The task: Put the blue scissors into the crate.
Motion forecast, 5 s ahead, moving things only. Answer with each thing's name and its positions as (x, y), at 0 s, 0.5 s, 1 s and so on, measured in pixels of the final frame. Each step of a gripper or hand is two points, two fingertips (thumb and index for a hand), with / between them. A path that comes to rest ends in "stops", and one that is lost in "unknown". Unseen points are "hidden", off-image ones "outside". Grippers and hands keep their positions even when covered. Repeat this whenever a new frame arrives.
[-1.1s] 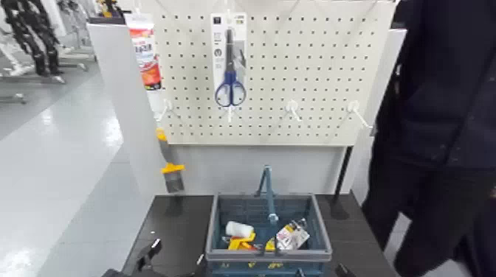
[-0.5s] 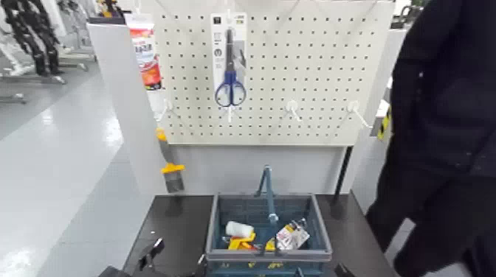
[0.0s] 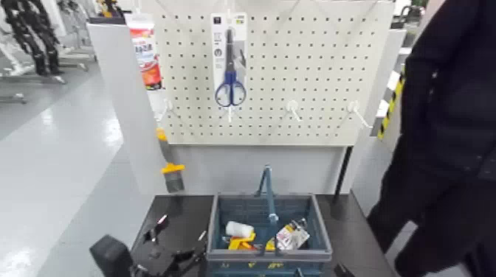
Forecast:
blue scissors in packaging: (229, 61) (229, 61) (229, 61) (229, 61) (229, 61) (229, 61) (229, 61) (229, 61) (229, 59) (228, 56) (227, 42)
robot's left gripper: (168, 221)/(206, 237) (179, 185)/(213, 201) (188, 151)/(217, 166) (194, 121)/(222, 136) (200, 99)/(227, 115) (204, 72)/(231, 90) (210, 64)/(235, 83) (219, 60)/(238, 75) (231, 63)/(233, 65) (230, 61)/(230, 61) (229, 45)/(230, 46)
robot's right gripper: (296, 275)/(337, 268) (296, 275)/(336, 268) (294, 274)/(335, 267) (291, 273)/(332, 265) (289, 272)/(330, 264) stops

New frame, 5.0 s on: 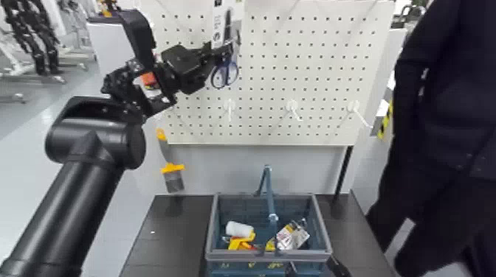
blue scissors in packaging: (227, 42) (229, 36) (241, 51) (244, 86) (246, 122) (248, 154) (247, 174) (245, 191) (246, 219) (247, 235) (246, 234)
hand on the left: outside outside outside outside outside (377, 139)/(370, 142) (370, 146)/(367, 149) outside (391, 154)/(387, 158) (400, 148)/(396, 152) (401, 144)/(397, 147)
hand on the right: outside outside outside outside outside outside (486, 211)/(490, 217) (482, 207)/(481, 214) outside (422, 243)/(416, 261) (383, 235)/(383, 261)
robot's left gripper: (229, 45)/(230, 46) (232, 38)/(233, 39) (244, 59)/(245, 59) (251, 95)/(252, 95) (251, 131)/(251, 131) (251, 158)/(251, 158) (250, 177)/(250, 177) (248, 192)/(249, 193) (244, 203)/(248, 206) (233, 200)/(250, 212) (214, 194)/(240, 212)

